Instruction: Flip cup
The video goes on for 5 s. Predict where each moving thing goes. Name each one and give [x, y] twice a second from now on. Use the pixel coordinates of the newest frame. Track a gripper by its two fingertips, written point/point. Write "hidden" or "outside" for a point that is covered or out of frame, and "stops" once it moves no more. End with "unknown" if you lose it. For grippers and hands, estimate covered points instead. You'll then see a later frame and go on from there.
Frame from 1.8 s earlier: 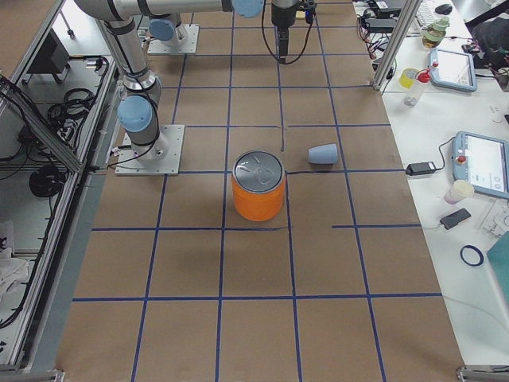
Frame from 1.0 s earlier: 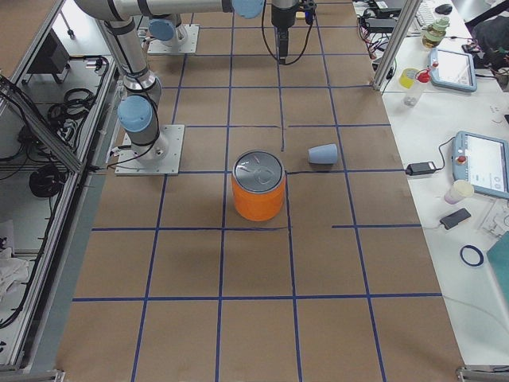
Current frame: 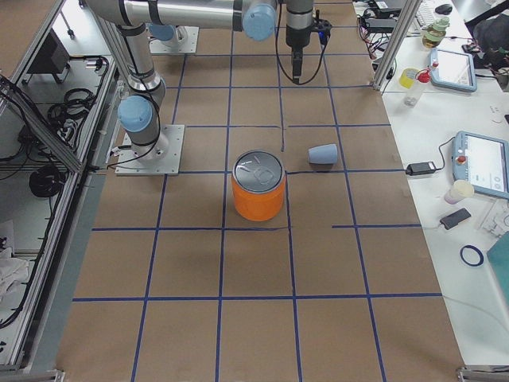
light blue cup: [323, 154] [323, 154] [323, 154] [323, 153] [321, 140] [310, 101] [305, 83] [301, 72] [293, 67] [287, 70] [284, 72]
robot's right gripper: [296, 67]/[296, 83] [318, 119]/[319, 136] [323, 143]/[325, 160] [323, 150]/[325, 166] [321, 138]/[324, 152] [308, 96]/[316, 108] [299, 75]/[311, 83] [295, 72]/[310, 73] [285, 70]/[300, 69] [279, 76]/[293, 75] [276, 77]/[293, 75]

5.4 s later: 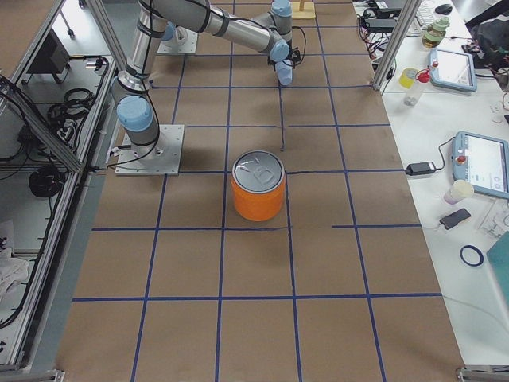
light blue cup: [284, 72] [284, 72] [284, 72] [284, 72] [284, 72] [284, 72] [284, 72] [284, 72] [286, 70] [289, 67] [297, 57]
robot's left gripper: outside outside outside [281, 8]/[285, 6] [284, 31]/[288, 29] [285, 43]/[289, 40] [283, 58]/[287, 52] [282, 67]/[287, 61] [287, 69]/[290, 66] [291, 66]/[291, 66] [305, 51]/[305, 51]
robot's right gripper: [276, 71]/[294, 69] [275, 54]/[295, 54] [276, 50]/[297, 56] [273, 46]/[282, 60] [272, 45]/[271, 60] [272, 44]/[269, 59] stops

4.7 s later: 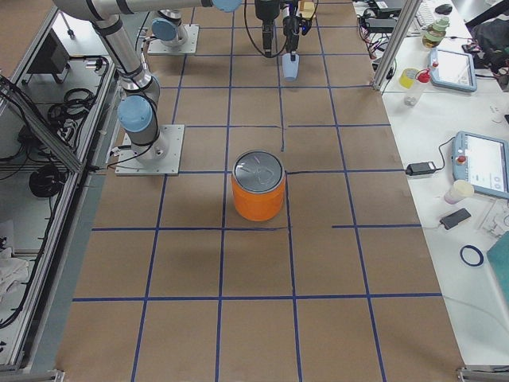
light blue cup: [290, 66] [302, 52] [307, 41] [306, 29] [306, 23] [307, 26] [306, 29] stops
robot's left gripper: [294, 63]/[294, 62] [309, 46]/[309, 46] [311, 39]/[311, 39] [308, 27]/[308, 27] [307, 26]/[307, 27] [308, 29]/[308, 30] [307, 33]/[307, 33] [309, 24]/[307, 31] [303, 3]/[303, 13] outside outside

